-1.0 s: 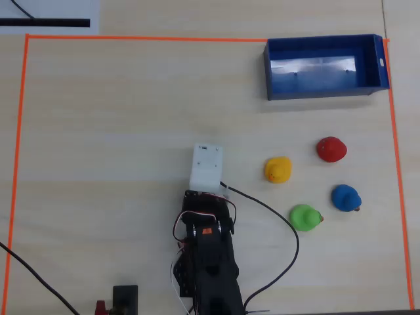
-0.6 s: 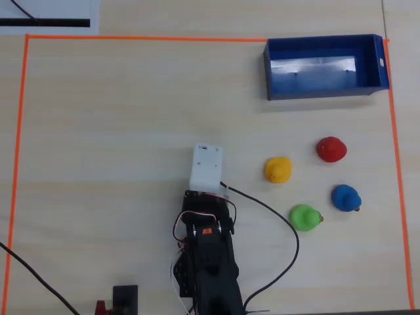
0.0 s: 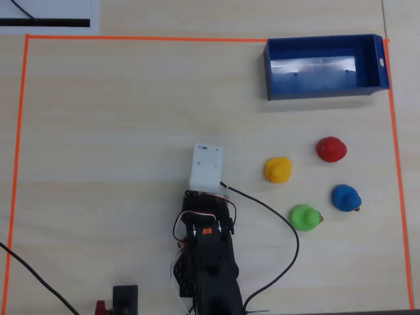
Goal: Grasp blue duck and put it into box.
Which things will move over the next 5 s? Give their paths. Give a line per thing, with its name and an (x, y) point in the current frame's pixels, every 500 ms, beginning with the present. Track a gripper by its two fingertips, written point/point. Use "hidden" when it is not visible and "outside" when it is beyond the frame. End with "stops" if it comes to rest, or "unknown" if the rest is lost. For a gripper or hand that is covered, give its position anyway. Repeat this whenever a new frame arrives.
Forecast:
gripper: (201, 195)/(198, 194) (201, 195)/(198, 194) (201, 195)/(198, 194) (213, 184)/(207, 182) (346, 145)/(331, 123) (381, 173)/(366, 143) (406, 194)/(396, 163) (396, 204)/(386, 174) (374, 210)/(363, 181) (364, 209)/(354, 182) (355, 210)/(350, 198)

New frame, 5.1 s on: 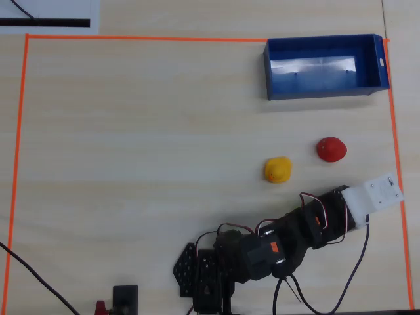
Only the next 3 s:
blue rubber duck: hidden (351, 158) (318, 87) (308, 73) (307, 78) (306, 79) (304, 80)
gripper: (356, 210)/(352, 201) (356, 161)/(353, 153) (301, 76)/(297, 70) (319, 68)/(312, 58) (306, 76)/(289, 54) (222, 140)/(205, 130) (201, 189)/(201, 189)

